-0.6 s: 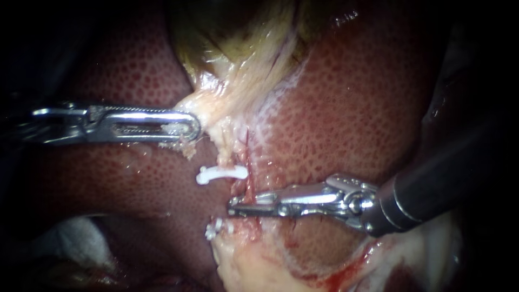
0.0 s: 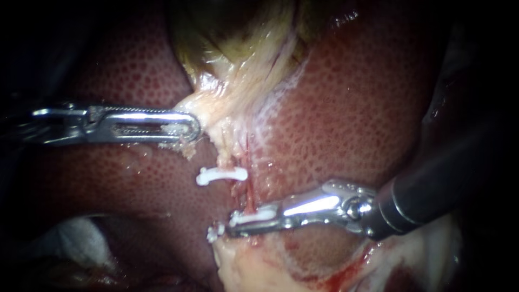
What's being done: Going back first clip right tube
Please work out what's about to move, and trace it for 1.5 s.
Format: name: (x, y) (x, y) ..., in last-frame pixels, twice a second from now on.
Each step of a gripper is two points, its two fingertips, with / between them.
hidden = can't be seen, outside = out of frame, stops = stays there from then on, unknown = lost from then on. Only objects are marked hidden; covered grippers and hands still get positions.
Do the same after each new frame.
white plastic surgical clip: (253, 217) (255, 208) stops
right gripper: (232, 221)/(227, 231) (238, 188)/(232, 217) (272, 169)/(270, 207) (307, 150)/(309, 197)

